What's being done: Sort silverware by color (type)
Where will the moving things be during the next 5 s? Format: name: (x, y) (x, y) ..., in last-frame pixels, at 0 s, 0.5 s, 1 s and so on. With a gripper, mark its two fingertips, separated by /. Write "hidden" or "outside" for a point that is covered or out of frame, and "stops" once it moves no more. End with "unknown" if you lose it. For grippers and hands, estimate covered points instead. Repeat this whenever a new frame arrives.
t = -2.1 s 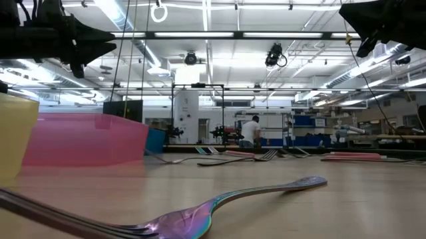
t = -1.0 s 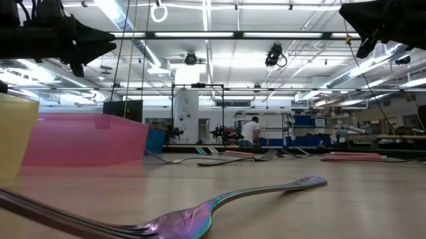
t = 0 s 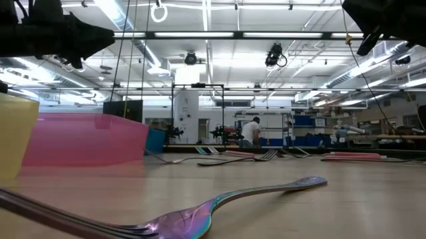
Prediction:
robot's left gripper: (114, 39)/(113, 33) (112, 34)/(111, 26) (113, 35)/(112, 27) (114, 41)/(113, 32) (138, 45)/(138, 38) (180, 75)/(184, 71) (204, 102)/(207, 98) (205, 132)/(208, 131) (208, 140)/(212, 138) (207, 141)/(211, 140) (209, 137)/(214, 137)
robot's right gripper: (345, 1)/(343, 5) (341, 8)/(339, 12) (336, 12)/(333, 17) (333, 12)/(330, 19) (330, 17)/(328, 25) (330, 19)/(328, 26) (329, 21)/(327, 28) (329, 21)/(328, 28) (329, 21)/(328, 27) (326, 29)/(325, 36) (325, 36)/(323, 43)

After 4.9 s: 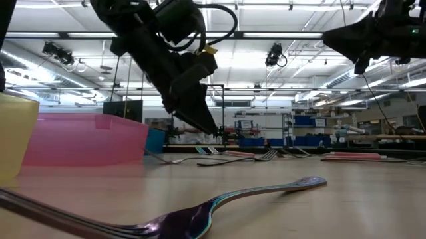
iridescent metal fork: (183, 159) (183, 159) (183, 159) (181, 149) (164, 105) (142, 70) (96, 80) (69, 102) hidden hidden hidden
robot's left gripper: (210, 133)/(214, 133) (206, 164)/(211, 166) (209, 165)/(210, 166) (212, 147)/(212, 147) (215, 90)/(215, 90) (160, 76)/(160, 76) (112, 87)/(112, 87) (92, 123)/(92, 123) (95, 125)/(94, 125) (124, 101)/(124, 99) (153, 71)/(154, 67)

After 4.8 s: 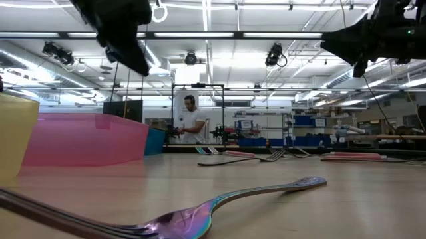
pink-handled fork: (343, 154) (343, 154) (343, 154) (343, 154) (343, 154) (343, 154) (345, 154) (345, 154) (344, 154) (339, 151) (317, 131)
dark metal fork: (318, 155) (318, 155) (318, 155) (318, 155) (318, 155) (321, 155) (334, 157) stops
robot's left gripper: (149, 73)/(150, 70) (154, 69)/(155, 66) stops
robot's right gripper: (321, 38)/(320, 45) (310, 50)/(313, 53) (309, 81)/(313, 83) (319, 125)/(322, 125) (328, 146)/(331, 144) (325, 156)/(327, 154) (323, 148)/(326, 146) (329, 158)/(331, 156) (328, 157)/(329, 157) (320, 150)/(320, 150) (309, 134)/(309, 134)

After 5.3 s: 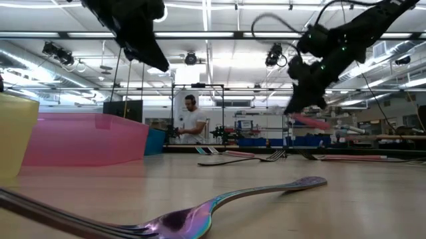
pink-handled fork: (303, 119) (271, 64) (265, 28) (266, 24) (262, 25) (258, 27) (241, 37) (223, 48) (206, 58) (148, 92) (124, 110)
robot's left gripper: (168, 70)/(169, 67) (203, 66)/(203, 61) (237, 18)/(237, 9) (239, 4)/outside outside outside outside outside (203, 18)/(203, 18) (161, 66)/(161, 66) (136, 107)/(136, 107)
robot's right gripper: (282, 112)/(282, 112) (251, 45)/(251, 45) (254, 10)/(254, 10) (253, 5)/(253, 5) (249, 4)/(249, 4) (248, 7)/(248, 7) (248, 10)/(248, 11) (247, 7)/(246, 13) (249, 2)/(247, 9) (246, 18)/(245, 23) (246, 22)/(245, 27)

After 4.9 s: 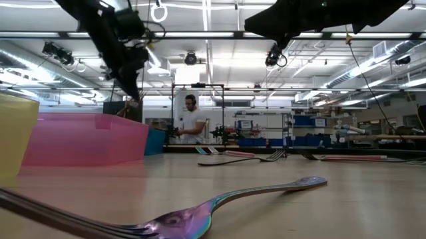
black metal fork: (245, 159) (245, 159) (245, 159) (245, 159) (245, 159) (245, 159) (245, 158) (243, 153) (241, 149) (240, 145) hidden
robot's left gripper: (139, 100)/(139, 100) (134, 118)/(135, 118) (157, 101)/(159, 100) (200, 90)/(202, 87) (230, 128)/(232, 126) (253, 144)/(257, 143) (250, 149)/(254, 148) (249, 162)/(253, 163) (246, 164)/(246, 164) (229, 136)/(229, 136) (194, 80)/(194, 80)
robot's right gripper: (246, 22)/(245, 27) (246, 22)/(245, 27) (246, 22)/(245, 27) (245, 25)/(245, 30) (245, 26)/(245, 31) (245, 25)/(245, 30) (245, 26)/(245, 31) (245, 26)/(245, 31) (245, 27)/(245, 31) (255, 17)/(255, 22) (273, 3)/(271, 10)

